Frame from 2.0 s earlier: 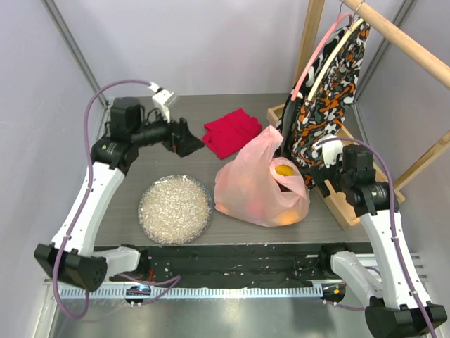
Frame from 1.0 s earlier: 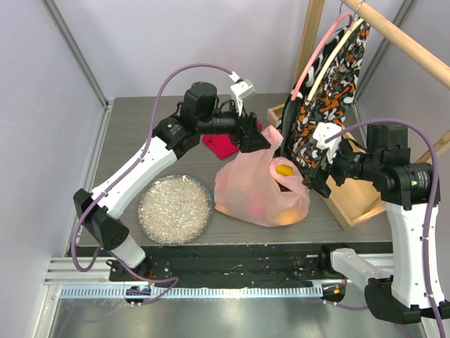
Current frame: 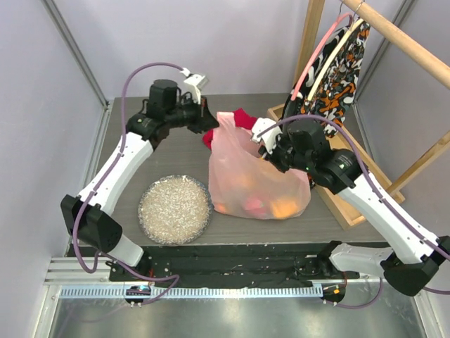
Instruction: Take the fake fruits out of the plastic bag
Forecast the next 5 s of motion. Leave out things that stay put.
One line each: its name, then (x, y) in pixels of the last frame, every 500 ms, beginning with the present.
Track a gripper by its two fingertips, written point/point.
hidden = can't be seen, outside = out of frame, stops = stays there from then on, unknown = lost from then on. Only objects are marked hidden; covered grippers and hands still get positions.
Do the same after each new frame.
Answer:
pink plastic bag: (256, 175) (221, 152) (206, 130) (209, 130) (213, 131) (191, 119) (171, 130) (166, 134) (166, 136) stops
speckled round plate: (175, 210) (175, 210) (175, 210) (175, 210) (175, 210) (175, 210) (175, 210) (175, 210) (175, 210) (176, 211) (209, 205)
yellow bell pepper: (284, 208) (237, 158) (233, 130) (241, 130) (245, 134) (216, 131) (190, 133) (184, 136) (185, 140) (186, 142) (186, 144)
small green watermelon: hidden (263, 155) (244, 127) hidden hidden (230, 137) (197, 127) (188, 125) (187, 127) stops
yellow banana bunch: (252, 177) (223, 159) (215, 127) (208, 129) (207, 130) (203, 121) (175, 122) (168, 124) (168, 127) stops
red dragon fruit: (255, 206) (238, 181) (220, 151) (222, 152) (221, 153) (196, 145) (166, 138) (158, 138) (159, 141) (160, 144) (161, 147)
small orange fruit: (221, 208) (219, 201) (210, 170) (209, 169) (208, 168) (173, 154) (145, 141) (139, 141) (142, 144) (144, 146) (151, 156)
folded red cloth: (232, 132) hidden hidden hidden hidden (227, 117) stops
robot's left gripper: (220, 124)/(220, 124) (154, 62)/(155, 62) (153, 83)/(171, 81) (175, 117)/(193, 118) (169, 145)/(178, 146) (135, 80)/(135, 80) (124, 118)/(124, 118) (136, 163)/(136, 163) (138, 154)/(139, 154) (136, 154)/(136, 153) (139, 157)/(140, 157)
robot's right gripper: (264, 157)/(267, 152) (205, 73)/(205, 73) (201, 58)/(201, 58) (220, 62)/(220, 62) (218, 69)/(218, 69) (203, 52)/(203, 52) (201, 88)/(201, 88) (224, 160)/(235, 147) (213, 191)/(222, 186) (207, 197)/(208, 197) (247, 192)/(251, 191)

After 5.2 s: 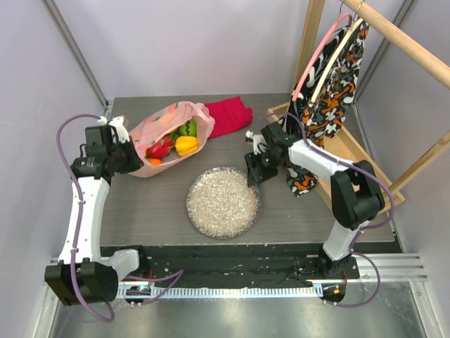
pink plastic bag: (170, 138) (168, 143) (166, 146) (166, 150) (162, 158) (162, 158) (164, 161) (168, 167) (168, 167) (168, 166) (172, 166)
yellow bell pepper: (186, 145) (186, 146) (186, 148) (188, 153) (186, 160) (187, 159) (185, 172) (181, 178) (181, 178) (180, 177) (194, 174)
small green watermelon: (188, 130) (187, 132) (186, 136) (188, 137) hidden (187, 143) (188, 159) hidden hidden hidden hidden
yellow banana bunch: (169, 129) (168, 130) (167, 132) (166, 134) (165, 140) (165, 140) (169, 146) hidden hidden (172, 144) hidden
red dragon fruit: (161, 148) (162, 152) (161, 155) (161, 159) (162, 166) (162, 167) (158, 173) stops
small orange fruit: (155, 161) (153, 166) (148, 167) (148, 168) hidden hidden (153, 185) stops
robot's left gripper: (141, 163)/(142, 163) (142, 175)/(143, 174) (140, 176)/(140, 176) (140, 174)/(140, 174) (146, 183)/(146, 182) (145, 183)/(145, 182) (137, 185)/(137, 184) (142, 201)/(142, 200) (145, 197)/(145, 197) (146, 196)/(147, 196) (146, 190)/(146, 190)
robot's right gripper: (248, 185)/(257, 182) (190, 155)/(193, 148) (180, 157)/(185, 150) (202, 198)/(203, 197) (188, 172)/(187, 151) (188, 176)/(186, 167) (190, 203)/(187, 191) (177, 176)/(176, 169) (180, 183)/(183, 166) (183, 178)/(185, 169) (198, 166)/(200, 152)

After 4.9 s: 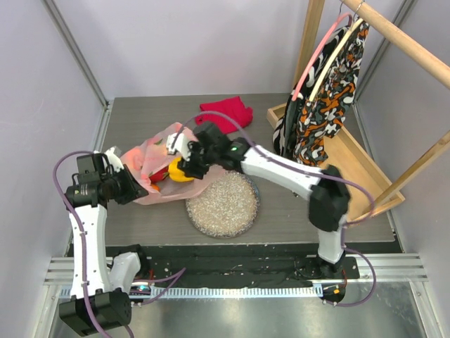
pink plastic bag: (172, 166) (174, 165) (174, 165) (172, 166) (171, 166) (171, 171) (169, 175) (168, 176) stops
yellow bell pepper: (181, 170) (238, 187) (238, 190) (239, 190) stops
yellow banana bunch: hidden (169, 147) (169, 147) (171, 147) hidden hidden hidden hidden hidden hidden (173, 164)
red dragon fruit: (160, 173) (162, 172) (162, 172) (163, 174) (163, 176) (162, 183) (163, 188) (164, 186) (166, 184) (169, 182) (171, 181)
robot's left gripper: (146, 192)/(146, 192) (145, 188)/(146, 187) (144, 188)/(145, 188) (152, 197)/(152, 197) (148, 196)/(148, 196) (147, 200)/(148, 200) (148, 203)/(149, 203) (147, 198)/(147, 198) (150, 193)/(150, 192) (160, 195)/(160, 195) (161, 200)/(161, 200)
robot's right gripper: (187, 173)/(190, 160) (243, 191)/(245, 178) (238, 193)/(244, 180) (203, 164)/(206, 153) (181, 182)/(183, 174) (173, 178)/(173, 166) (174, 180)/(173, 179) (179, 177)/(179, 176) (184, 168)/(184, 161) (187, 170)/(192, 150) (189, 170)/(195, 152)

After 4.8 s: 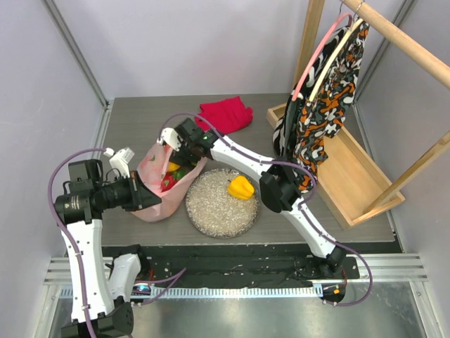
pink plastic bag: (166, 179) (167, 179) (173, 180) (178, 182) (180, 184) (179, 184) (179, 177) (181, 175) (179, 179) (179, 182) (182, 184)
small green watermelon: (188, 165) (191, 166) (201, 168) (203, 179) (200, 190) (198, 175) (216, 189) (226, 203) (236, 210) (242, 212) (243, 212)
yellow banana bunch: (173, 163) (173, 164) (175, 164) (177, 168) (175, 174) (175, 170) (181, 166) (184, 166) (188, 167) stops
red dragon fruit: (171, 181) (172, 182) (168, 184) (169, 183) (169, 184) (170, 185) (168, 185) (167, 183) (171, 187) (174, 190) (174, 192)
dark red grapes: hidden hidden hidden (160, 171) (161, 172) (168, 166) (172, 160) (175, 159) hidden hidden hidden
robot's left gripper: (160, 198)/(161, 198) (161, 199)/(162, 199) (160, 191)/(160, 191) (151, 182)/(152, 182) (152, 185)/(152, 184) (152, 185)/(153, 185) (149, 171)/(150, 171) (147, 176)/(148, 176) (156, 202)/(157, 202) (159, 207)/(160, 207) (160, 207)/(160, 207)
robot's right gripper: (187, 166)/(193, 148) (190, 171)/(196, 154) (191, 171)/(197, 153) (198, 194)/(203, 179) (195, 205)/(200, 186) (193, 192)/(199, 174) (205, 181)/(208, 158) (230, 217)/(230, 197) (231, 209)/(229, 183) (193, 183)/(193, 173) (192, 183)/(192, 166)

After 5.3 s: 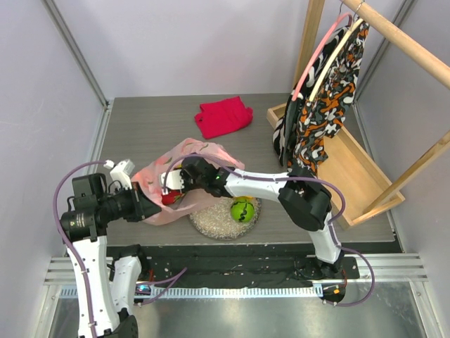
pink plastic bag: (184, 182) (171, 180) (165, 180) (166, 171) (168, 167) (169, 167) (170, 167) (171, 167) (171, 168) (169, 169) (166, 167)
yellow banana bunch: (184, 170) (170, 159) (176, 156) (200, 176) (209, 208) (211, 214) (214, 214) (214, 214) (214, 213) (213, 208) (211, 205)
red dragon fruit: (172, 195) (163, 194) (156, 195) (151, 191) (148, 190) (148, 190) (148, 190) (149, 191) stops
small orange fruit: hidden (162, 214) (160, 209) (156, 204) (155, 201) (155, 200) (156, 200) (157, 202) stops
dark red grapes: hidden (162, 170) (163, 163) (169, 156) (169, 154) (169, 155) (169, 155) (169, 156) (168, 157) (165, 157) hidden
robot's left gripper: (160, 207)/(160, 207) (148, 183)/(149, 183) (133, 162)/(134, 161) (128, 150)/(128, 150) (129, 148)/(129, 148) (128, 150)/(129, 150) (129, 150)/(130, 150) (132, 156)/(133, 155) (132, 160)/(133, 160) (134, 160)/(135, 160) (136, 160)/(137, 160)
robot's right gripper: (188, 177)/(188, 169) (184, 167)/(184, 157) (195, 164)/(196, 154) (216, 178)/(217, 168) (206, 213)/(210, 205) (196, 212)/(201, 205) (187, 226)/(200, 208) (198, 217)/(208, 194) (209, 220)/(214, 198) (199, 202)/(204, 195) (196, 206)/(204, 199)

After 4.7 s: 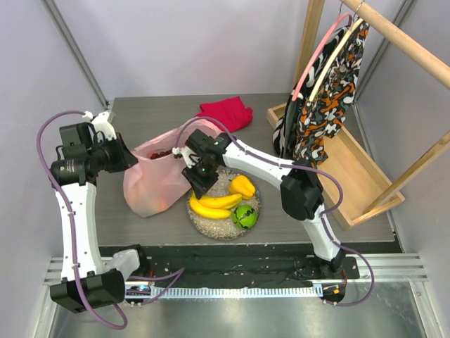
pink plastic bag: (167, 169) (165, 165) (163, 161) (161, 162) (159, 164) (160, 167) (161, 169) (165, 171) (165, 156) (170, 112) (186, 129)
small green watermelon: (245, 216) (243, 211) (241, 206) (242, 211) (243, 215) stops
yellow banana bunch: (214, 206) (209, 204) (205, 202) stops
red dragon fruit: (151, 194) (150, 193) (149, 192) (149, 190) (148, 189) (148, 191) (150, 196) (152, 203) (150, 187) (159, 131) (189, 140)
small orange fruit: (159, 205) (158, 204) (157, 202) (157, 200) (157, 199) (156, 200) hidden hidden (127, 184) (140, 121) (171, 142)
dark red grapes: (163, 157) hidden hidden hidden hidden hidden hidden (157, 166) hidden (174, 81) hidden
robot's left gripper: (136, 159)/(137, 159) (136, 160)/(137, 160) (129, 152)/(130, 152) (127, 146)/(128, 146) (126, 147)/(128, 146) (127, 153)/(128, 153) (132, 175)/(132, 175) (136, 180)/(137, 180) (136, 172)/(136, 172) (129, 86)/(130, 86) (152, 153)/(153, 153)
robot's right gripper: (198, 199)/(202, 195) (200, 209)/(206, 202) (191, 200)/(198, 196) (195, 192)/(202, 193) (190, 191)/(197, 193) (187, 192)/(205, 193) (204, 146)/(223, 131) (204, 137)/(222, 121) (191, 109)/(194, 108) (215, 54)/(215, 54) (233, 118)/(236, 116)

